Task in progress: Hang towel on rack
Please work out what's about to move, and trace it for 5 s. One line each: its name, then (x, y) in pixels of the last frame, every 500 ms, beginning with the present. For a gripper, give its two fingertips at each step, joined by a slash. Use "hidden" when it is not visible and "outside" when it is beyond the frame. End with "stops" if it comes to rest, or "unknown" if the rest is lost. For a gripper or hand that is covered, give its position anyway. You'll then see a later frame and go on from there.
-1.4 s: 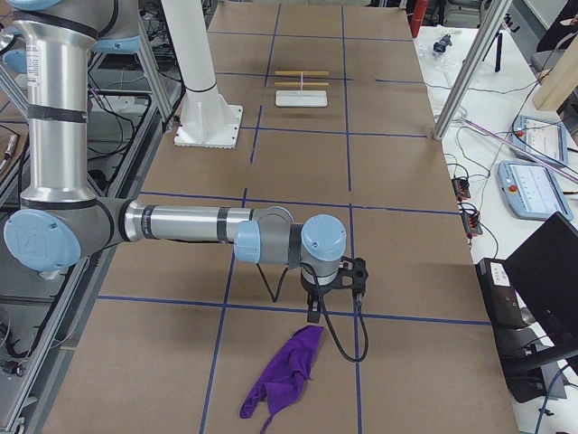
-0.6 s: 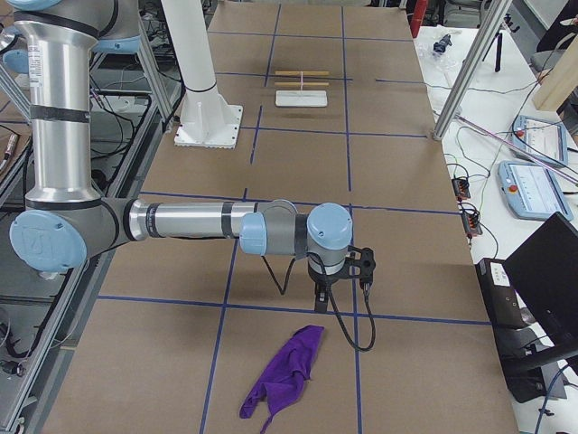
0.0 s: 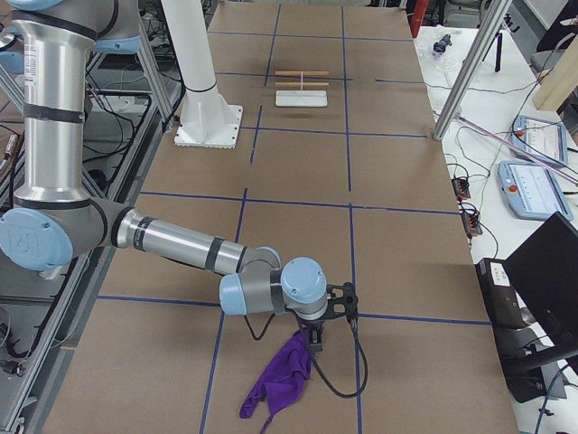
purple towel: (284, 373) (284, 373) (284, 373) (284, 373) (284, 373) (290, 366) (305, 350) (332, 304) (347, 246) (360, 187) (371, 130)
robot's left gripper: outside outside outside outside outside outside outside outside outside outside (352, 15)/(349, 18)
robot's right gripper: (317, 304)/(318, 338) (298, 331)/(308, 363) (282, 348)/(297, 377) (273, 358)/(289, 387) (275, 360)/(290, 387) (287, 369)/(289, 372) (303, 347)/(304, 349) (336, 294)/(337, 295) (360, 232)/(361, 234) (375, 168)/(376, 170) (369, 119)/(370, 120)

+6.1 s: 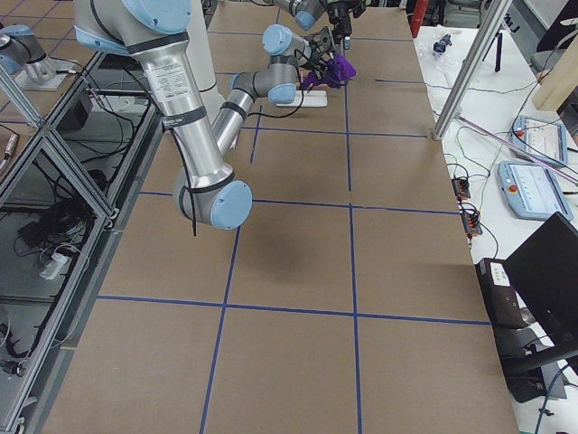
purple towel: (332, 72) (330, 67) (328, 63) (325, 58) (326, 58) (326, 61) (326, 68) (327, 74) (332, 73) (336, 69) (333, 68)
robot's left gripper: (339, 57)/(346, 51) (340, 59)/(350, 51) (338, 61)/(349, 54) (335, 63)/(346, 55) (338, 63)/(342, 60) (340, 62)/(340, 62) (340, 61)/(341, 61) (341, 61)/(341, 61) (343, 56)/(344, 56) (353, 48)/(354, 48) (351, 45)/(351, 45)
robot's right gripper: (329, 68)/(330, 69) (318, 57)/(318, 58) (317, 51)/(317, 52) (319, 52)/(320, 53) (319, 52)/(320, 54) (319, 52)/(320, 54) (312, 44)/(318, 63) (306, 49)/(313, 73) (312, 76)/(318, 100) (329, 109)/(336, 130) (330, 145)/(337, 163)

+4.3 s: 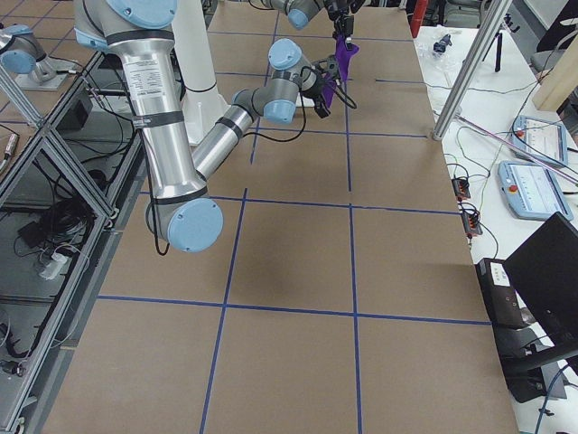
purple towel: (337, 70) (334, 68) (331, 67) (311, 73) (306, 72) (304, 72) (304, 73) (304, 77) (304, 82) stops
robot's left gripper: (349, 52)/(350, 52) (355, 44)/(355, 44) (341, 49)/(341, 49) (319, 57)/(320, 57) (312, 49)/(313, 49) (313, 44)/(314, 44) (313, 45)/(313, 45) (310, 46)/(316, 50) (309, 42)/(318, 52) (321, 32)/(326, 45) (337, 21)/(338, 33)
robot's right gripper: (322, 90)/(328, 113) (330, 128)/(337, 148) (329, 162)/(339, 179) (322, 190)/(333, 212) (321, 195)/(330, 221) (328, 191)/(336, 217) (328, 193)/(335, 220) (327, 195)/(334, 222) (325, 199)/(331, 227) (325, 206)/(330, 234) (331, 224)/(336, 254)

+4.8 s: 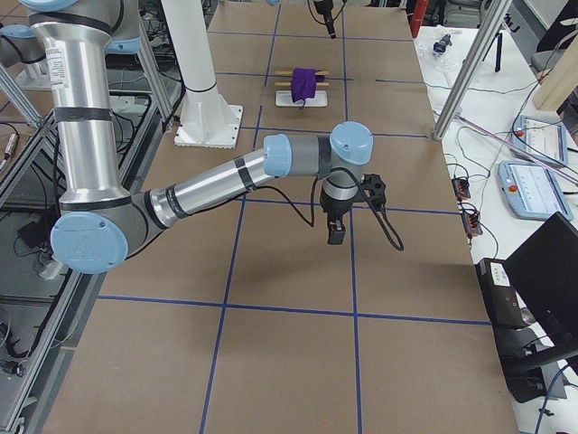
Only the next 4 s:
robot's left gripper: (332, 25)/(334, 38) (345, 11)/(344, 23) outside/(349, 7) outside/(343, 0) outside outside stops
robot's right gripper: (327, 214)/(332, 243) (334, 243)/(339, 273) (329, 261)/(334, 292) (323, 270)/(327, 302) stops

